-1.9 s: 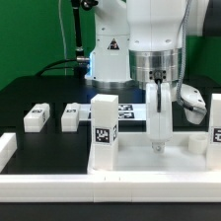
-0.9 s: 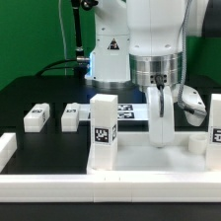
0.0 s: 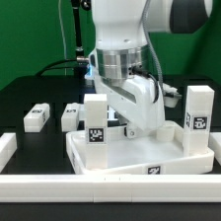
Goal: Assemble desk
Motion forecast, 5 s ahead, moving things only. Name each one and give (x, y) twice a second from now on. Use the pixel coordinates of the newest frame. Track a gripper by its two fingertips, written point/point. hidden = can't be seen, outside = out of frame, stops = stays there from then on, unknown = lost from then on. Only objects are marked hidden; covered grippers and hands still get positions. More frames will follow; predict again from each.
white desk top with two attached legs: (139, 146) (141, 143) (151, 142) (150, 139) (142, 137) (131, 139) (115, 142) (125, 147) (144, 148) (157, 150) (156, 151)
gripper: (127, 134)/(129, 135) (118, 132)/(121, 133) (110, 133)/(113, 133) (102, 138)/(106, 138) (101, 144)/(104, 142) (102, 151)/(104, 149) (103, 159)/(103, 157) (113, 167)/(113, 165) (130, 169)/(130, 167) (151, 170)/(151, 168) (148, 171)/(148, 169)

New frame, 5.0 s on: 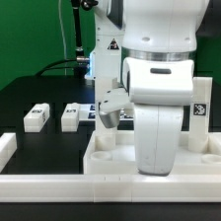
gripper: (148, 171)/(148, 169) (146, 176)/(146, 165) (146, 184)/(144, 160) (144, 182)/(143, 158) (112, 119)/(123, 102) (78, 120)/(106, 106) (34, 108)/(75, 99) (3, 102)/(45, 99) (0, 98)/(38, 97) (24, 102)/(56, 100) (28, 105)/(59, 102)

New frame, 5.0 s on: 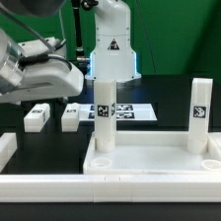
white desk leg: (71, 117) (71, 117) (71, 117) (71, 117) (71, 117) (71, 117) (70, 117) (68, 107) (65, 94) (81, 66) (109, 47)
gripper: (28, 105)/(59, 102) (31, 107)/(61, 105) (45, 111)/(74, 110) (47, 117)/(76, 116) (51, 119)/(79, 118) (53, 120)/(80, 119) (58, 121)/(76, 120) (61, 121)/(73, 121) (53, 105)/(66, 104) (72, 54)/(86, 52) (87, 41)/(103, 40)

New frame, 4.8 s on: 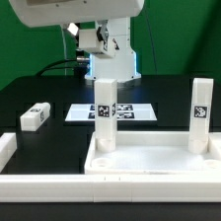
white desk leg: (97, 44) (126, 52) (155, 60) (195, 65) (208, 84) (212, 102) (213, 109) (216, 117) (218, 124) (218, 127) (218, 128)
gripper: (84, 41)/(100, 39) (115, 29)/(134, 28) (134, 30)/(154, 28) (183, 34)/(207, 33) (205, 50)/outside (206, 72)/outside (208, 77)/outside (211, 89)/outside (216, 94)/outside (215, 103)/outside (209, 103)/outside

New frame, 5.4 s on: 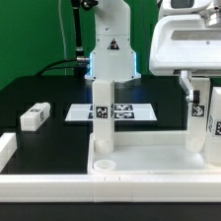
gripper: (201, 103)/outside (201, 86)/outside (190, 86)/outside (195, 91)/outside (207, 98)/outside (219, 99)/outside (216, 100)/outside (219, 100)/outside (217, 100)/outside (192, 104)/outside (200, 109)/outside

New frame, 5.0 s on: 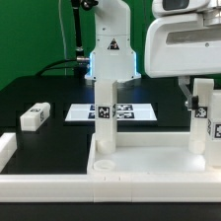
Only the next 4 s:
gripper: (200, 109)/outside (206, 109)/outside (207, 108)/outside (202, 109)/(218, 112) (211, 108)/(219, 113) (206, 105)/outside (200, 110)/outside (198, 112)/outside (209, 111)/outside

